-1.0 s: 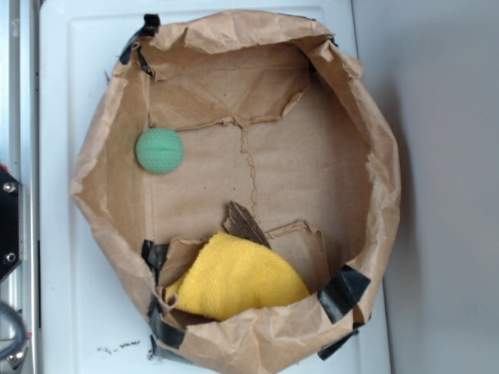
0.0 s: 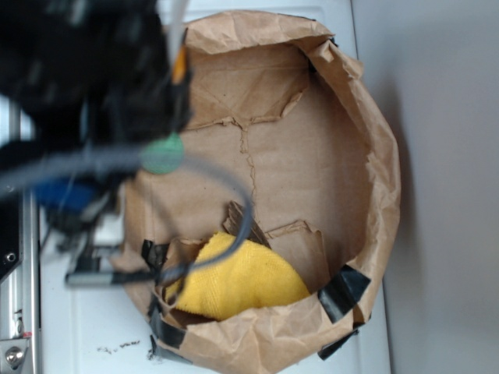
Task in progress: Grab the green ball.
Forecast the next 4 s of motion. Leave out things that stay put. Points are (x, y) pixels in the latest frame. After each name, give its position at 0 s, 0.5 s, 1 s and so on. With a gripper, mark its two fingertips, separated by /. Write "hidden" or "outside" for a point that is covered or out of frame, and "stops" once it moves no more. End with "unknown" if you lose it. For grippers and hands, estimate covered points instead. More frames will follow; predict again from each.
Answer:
black robot gripper: (66, 140)/(156, 136) (86, 124)/(179, 127) (152, 117)/(234, 121) (164, 143)/(230, 149) (162, 149)/(220, 152) (157, 150)/(212, 152) (148, 154)/(200, 151) (140, 163)/(187, 152) (128, 153)/(172, 140)

